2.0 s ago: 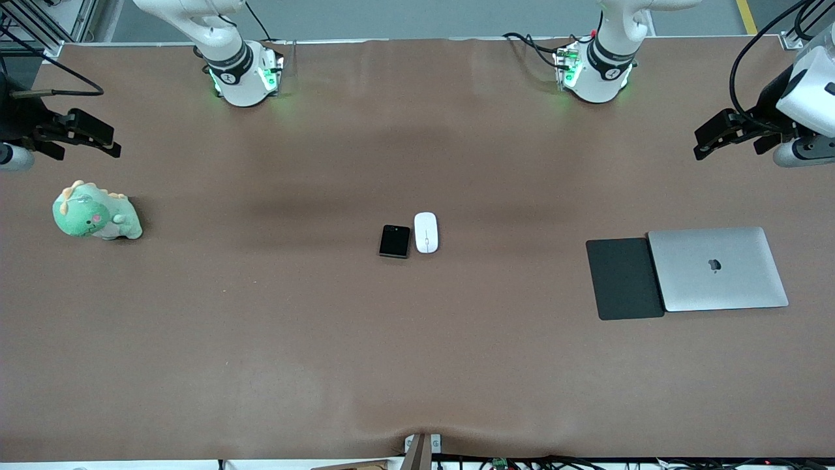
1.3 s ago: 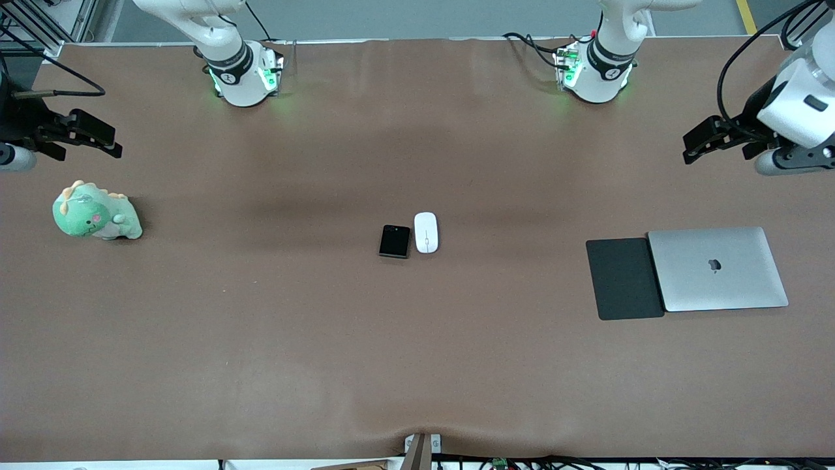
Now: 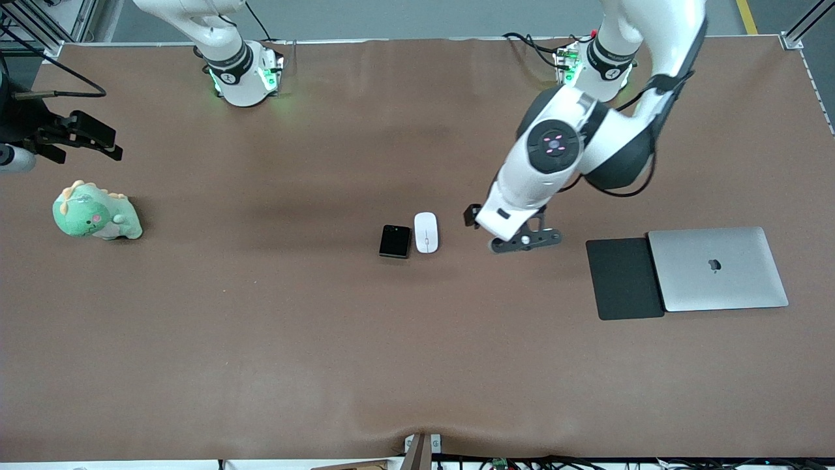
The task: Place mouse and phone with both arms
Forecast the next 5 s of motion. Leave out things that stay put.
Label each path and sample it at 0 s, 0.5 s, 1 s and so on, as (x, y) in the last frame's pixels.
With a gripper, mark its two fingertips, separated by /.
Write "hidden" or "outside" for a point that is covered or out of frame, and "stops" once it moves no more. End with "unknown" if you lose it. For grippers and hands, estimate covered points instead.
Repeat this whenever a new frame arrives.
robot's left gripper: (476, 224)/(516, 219) (436, 232)/(472, 227) (416, 234)/(451, 230) (411, 236)/(441, 233) (411, 238)/(437, 234) (415, 239)/(435, 237) (423, 248)/(444, 244) (476, 264)/(500, 260) (534, 278)/(558, 275) (583, 277)/(606, 275) (615, 278)/(637, 277)
robot's right gripper: (67, 158)/(118, 155) (69, 158)/(121, 155) (70, 158)/(122, 155) (71, 159)/(123, 155) (70, 158)/(122, 155) (74, 159)/(125, 155) (129, 180)/(178, 179) (245, 234)/(288, 235) (336, 245)/(373, 248) (358, 250)/(393, 253) (370, 251)/(404, 256)

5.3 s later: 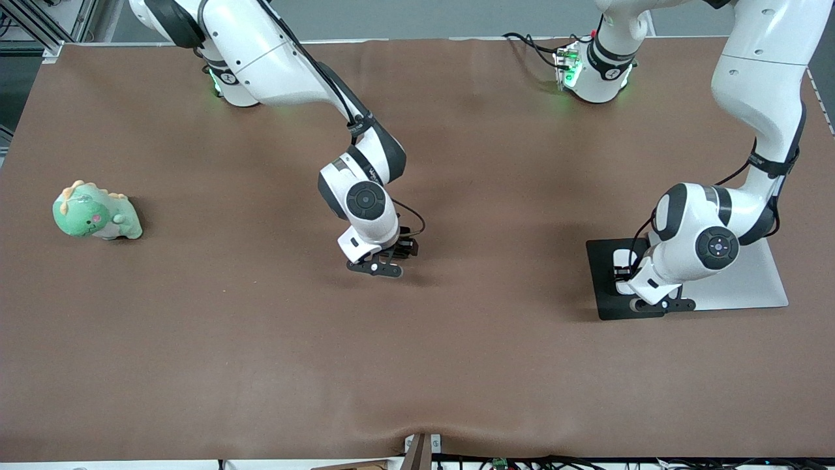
small black phone: (394, 242) (397, 242) (397, 242) (341, 242) (269, 242) (203, 241) (190, 240) (177, 239) (166, 238) stops
robot's left gripper: (614, 279)/(637, 278) (617, 282)/(639, 281) (616, 285)/(651, 285) (643, 267)/(688, 267) (691, 229)/(747, 226) (711, 193)/(773, 188) (704, 183)/(764, 179) (695, 171)/(753, 167) (695, 171)/(751, 167) (696, 172)/(753, 167) (702, 171)/(759, 166)
robot's right gripper: (373, 250)/(406, 254) (379, 247)/(411, 251) (382, 248)/(409, 252) (357, 257)/(385, 262) (260, 261)/(289, 269) (182, 246)/(211, 252) (142, 239)/(169, 242) (146, 241)/(172, 244) (146, 244)/(176, 248) (125, 252)/(159, 252) (112, 241)/(153, 238)

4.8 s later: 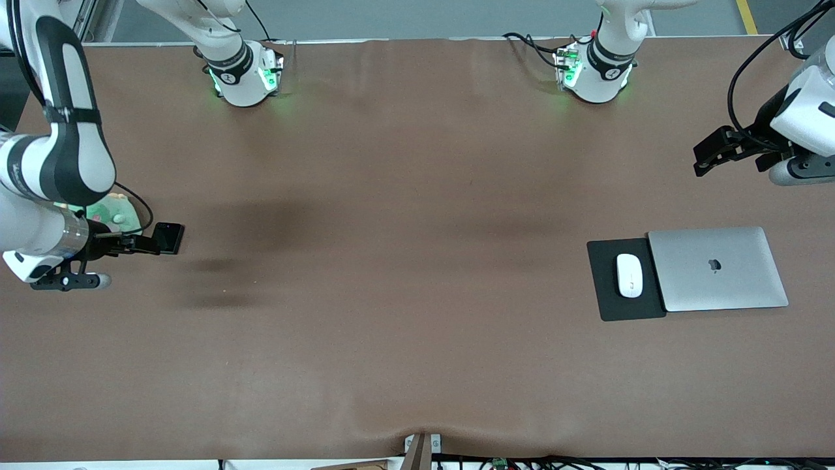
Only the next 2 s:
robot's left gripper: (698, 172)/(755, 167) (707, 169)/(764, 163) (708, 166)/(765, 161) (712, 164)/(770, 157) (709, 160)/(767, 154)
robot's right gripper: (118, 252)/(156, 250) (97, 214)/(142, 212) (58, 169)/(109, 168) (60, 161)/(110, 159) (61, 163)/(111, 161)

